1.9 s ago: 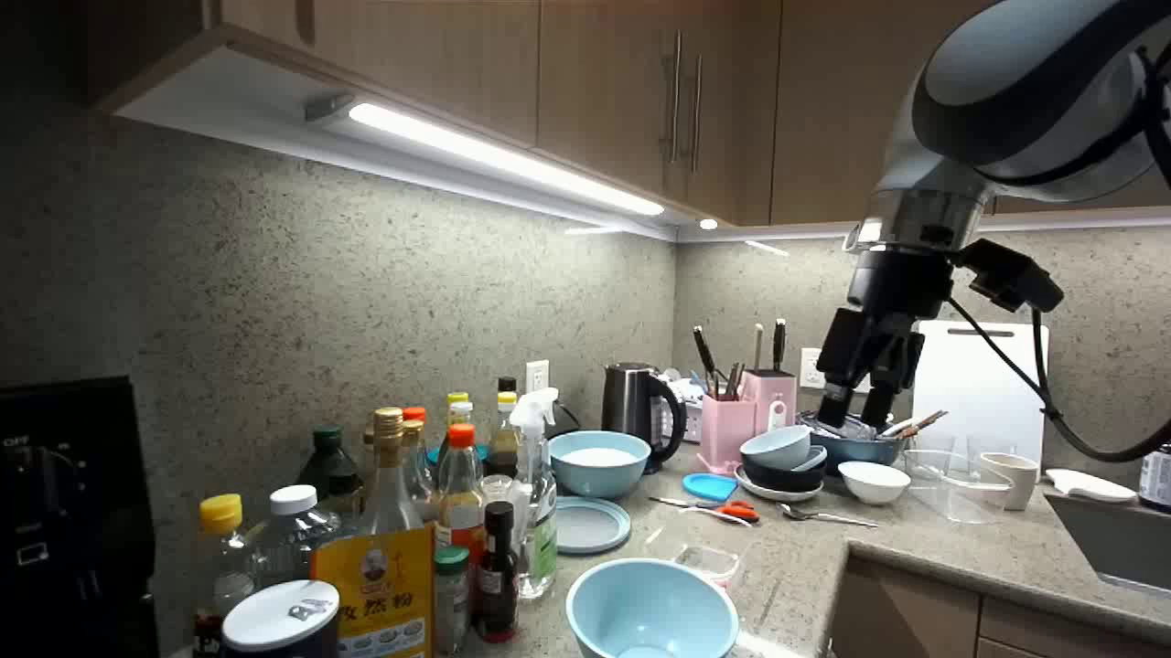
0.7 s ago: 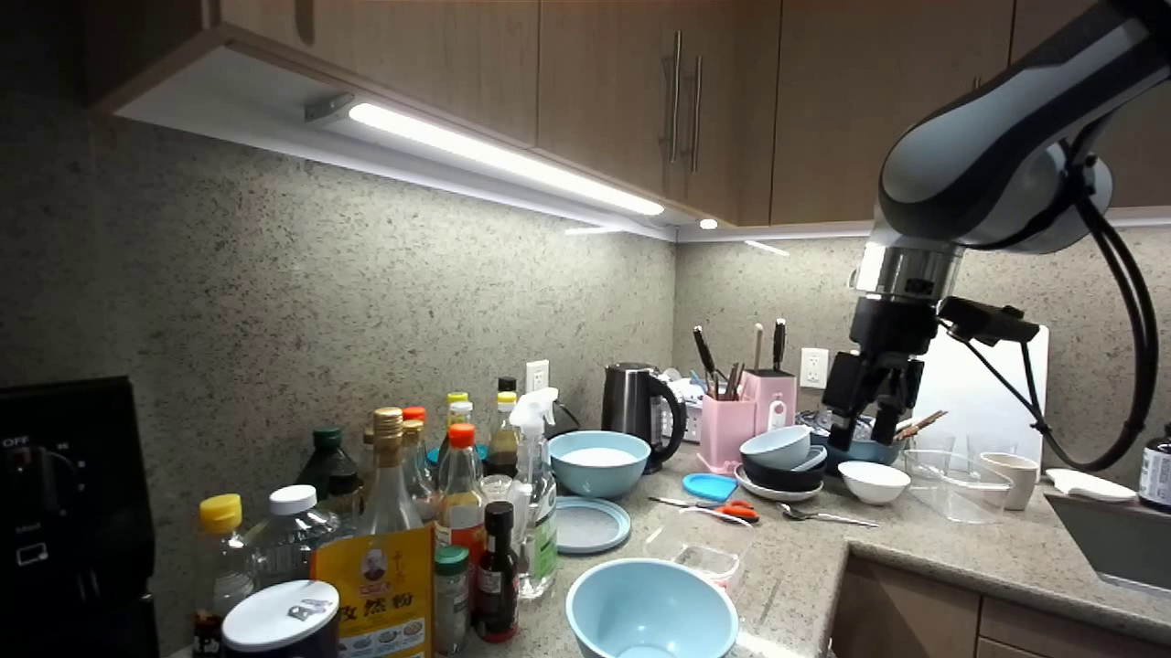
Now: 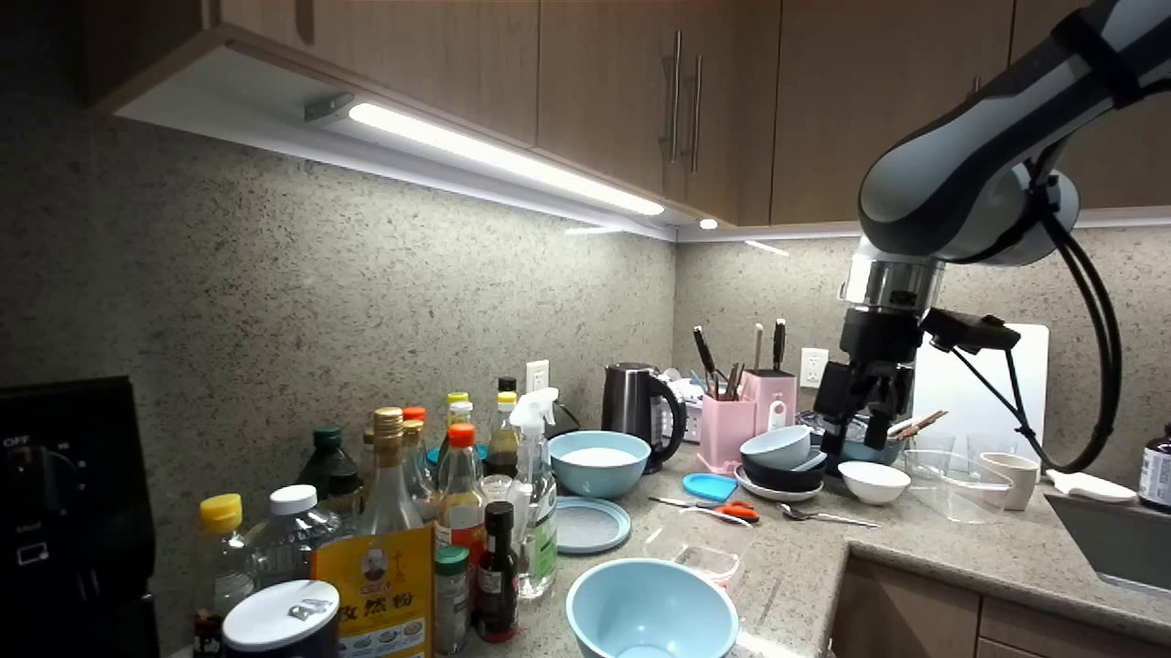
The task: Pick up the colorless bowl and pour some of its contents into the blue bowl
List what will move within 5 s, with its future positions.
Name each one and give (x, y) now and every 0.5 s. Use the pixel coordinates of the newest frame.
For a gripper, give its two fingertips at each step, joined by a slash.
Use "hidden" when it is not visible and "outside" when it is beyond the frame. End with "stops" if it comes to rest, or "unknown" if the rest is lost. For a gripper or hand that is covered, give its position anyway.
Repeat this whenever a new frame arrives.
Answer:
clear plastic container: (699, 552) (699, 552) (699, 552) (699, 552) (699, 552) (699, 552) (699, 552) (699, 552) (705, 554) (730, 560) (725, 550)
red wrapped candies: (712, 583) (712, 583) (712, 583) (712, 583) (712, 583) (712, 583) (712, 583) (712, 583) (716, 586) (739, 593) (732, 582)
gripper: (873, 449)/(833, 456) (857, 461)/(831, 476) (848, 465)/(824, 480) (820, 465)/(796, 484) (800, 469)/(776, 491) (771, 491)/(737, 506) (762, 500)/(728, 515) (766, 521)/(737, 538) (764, 527)/(751, 535) (763, 524)/(759, 526) (753, 507)/(749, 509)

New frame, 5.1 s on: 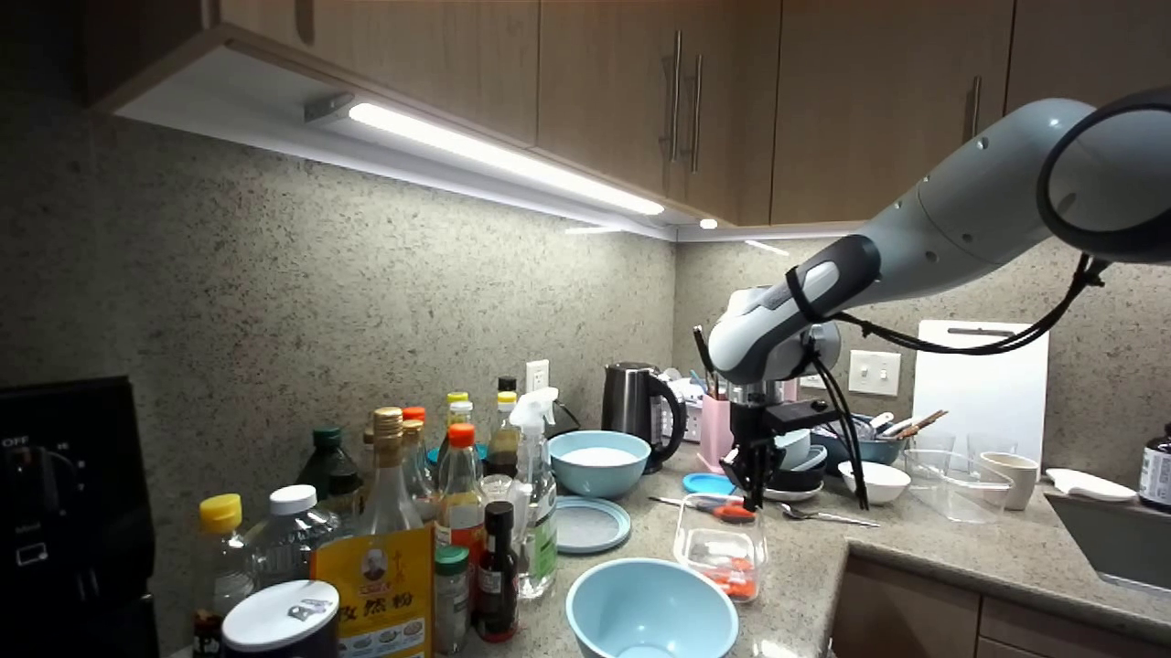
clear plastic container: (721, 547) (721, 556) (731, 557) (749, 555) (701, 524) (659, 486) (667, 475) (670, 475) (665, 493) (667, 501) (677, 493)
red wrapped candies: (728, 578) (731, 587) (742, 589) (760, 590) (708, 557) (664, 519) (679, 510) (680, 515) (668, 529) (669, 538) (680, 531)
gripper: (756, 509)/(752, 511) (779, 526)/(757, 534) (779, 534)/(761, 541) (775, 530)/(770, 532) (738, 502)/(734, 503) (708, 456)/(703, 457) (716, 441)/(711, 442) (726, 431)/(721, 432) (714, 448)/(709, 450) (715, 449)/(709, 451) (734, 437)/(729, 439)

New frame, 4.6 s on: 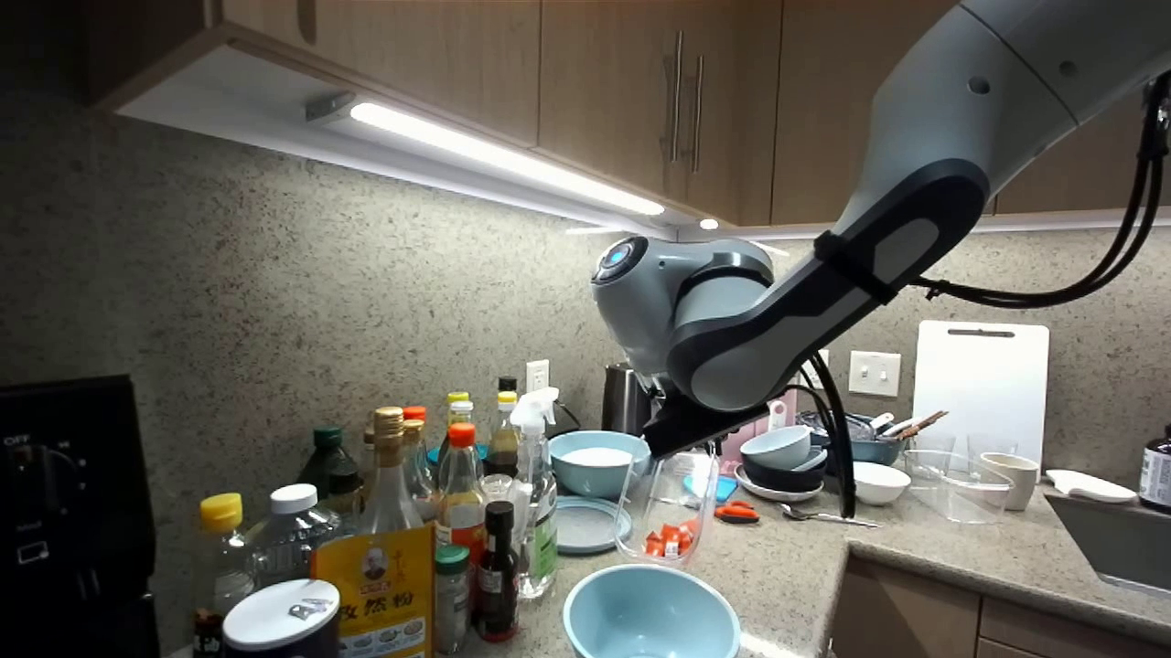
clear plastic container: (668, 503) (679, 490) (687, 493) (713, 507) (756, 514) (743, 522) (729, 519) (744, 523) (732, 517) (721, 511) (715, 513)
red wrapped candies: (670, 539) (682, 529) (688, 533) (713, 548) (758, 556) (753, 567) (740, 568) (749, 569) (733, 565) (720, 565) (711, 576)
gripper: (717, 450)/(712, 452) (738, 430)/(732, 432) (738, 426)/(732, 429) (800, 437)/(793, 440) (810, 436)/(804, 439) (786, 446)/(781, 449) (762, 430)/(758, 433) (763, 432)/(759, 436) (748, 437)/(744, 441) (729, 430)/(726, 433) (719, 445)/(716, 448)

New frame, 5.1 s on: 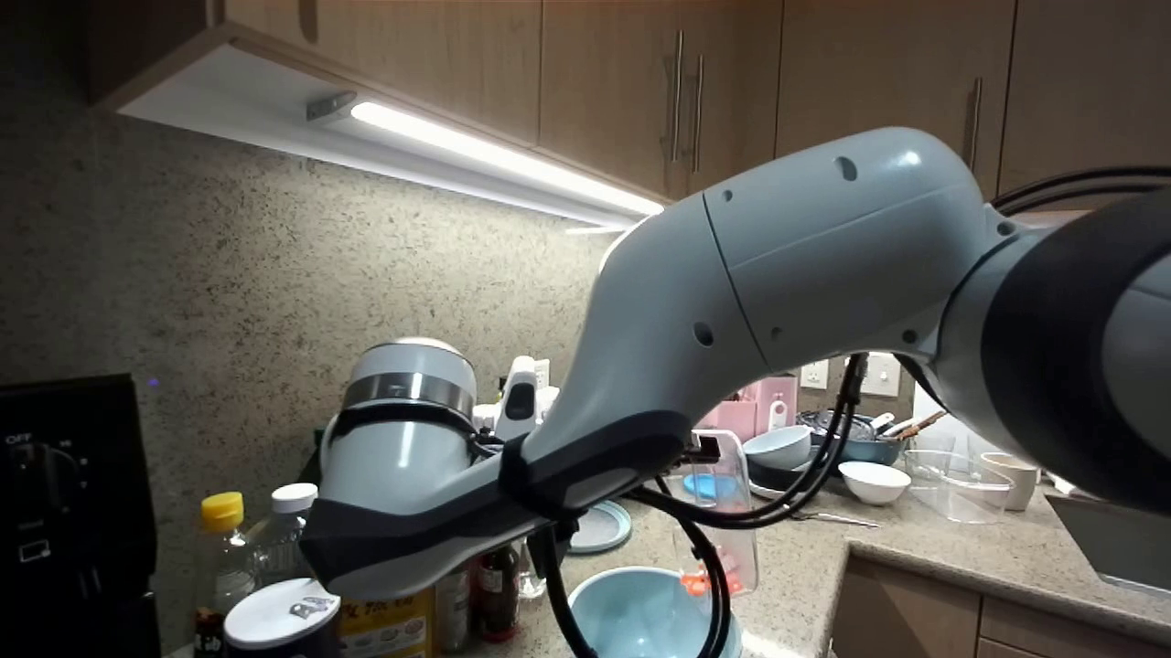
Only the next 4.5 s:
clear plastic container: (714, 514) (750, 541) (753, 533) (754, 522) (727, 502) (686, 488) (680, 527) (650, 531) (620, 535) (600, 537)
red wrapped candies: (710, 578) (746, 602) (738, 607) (726, 611) (708, 628) (688, 651) (688, 651) hidden hidden hidden
gripper: (719, 446)/(716, 449) (742, 460)/(740, 463) (737, 451)/(736, 454) (738, 429)/(737, 433) (706, 398)/(705, 403) (687, 372)/(684, 389) (678, 411)/(662, 438) (665, 428)/(629, 454) (675, 412)/(636, 438) (678, 412)/(638, 438)

